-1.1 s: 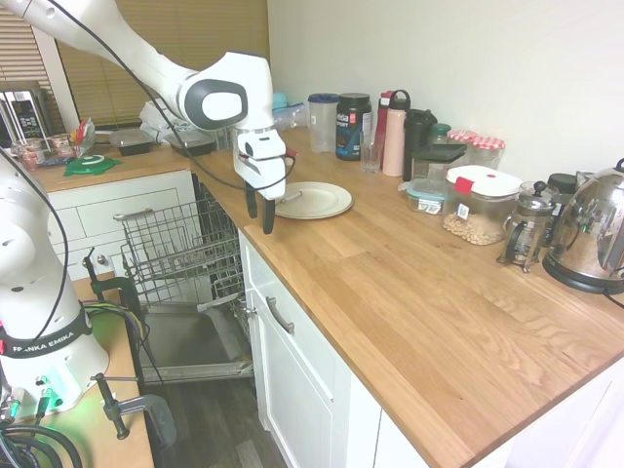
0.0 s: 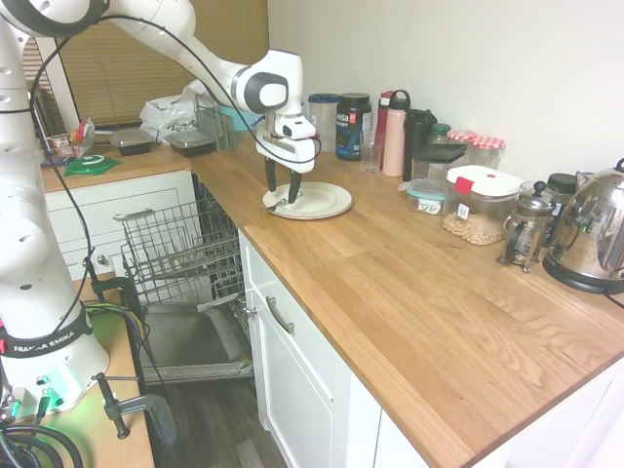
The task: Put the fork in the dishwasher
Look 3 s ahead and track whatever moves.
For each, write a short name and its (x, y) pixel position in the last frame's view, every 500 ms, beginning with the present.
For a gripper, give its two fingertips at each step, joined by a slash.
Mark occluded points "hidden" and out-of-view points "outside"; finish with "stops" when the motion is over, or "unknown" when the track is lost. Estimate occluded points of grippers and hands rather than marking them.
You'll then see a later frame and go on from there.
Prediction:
metal fork: (287, 201) (287, 201) (287, 201) (287, 202) (280, 198) (213, 183) (162, 199)
robot gripper: (272, 191)/(291, 203) (275, 196)/(290, 205) (279, 200)/(289, 207) (282, 204)/(287, 208) (273, 200)/(277, 203) (208, 186)/(212, 189) (161, 201)/(165, 204)

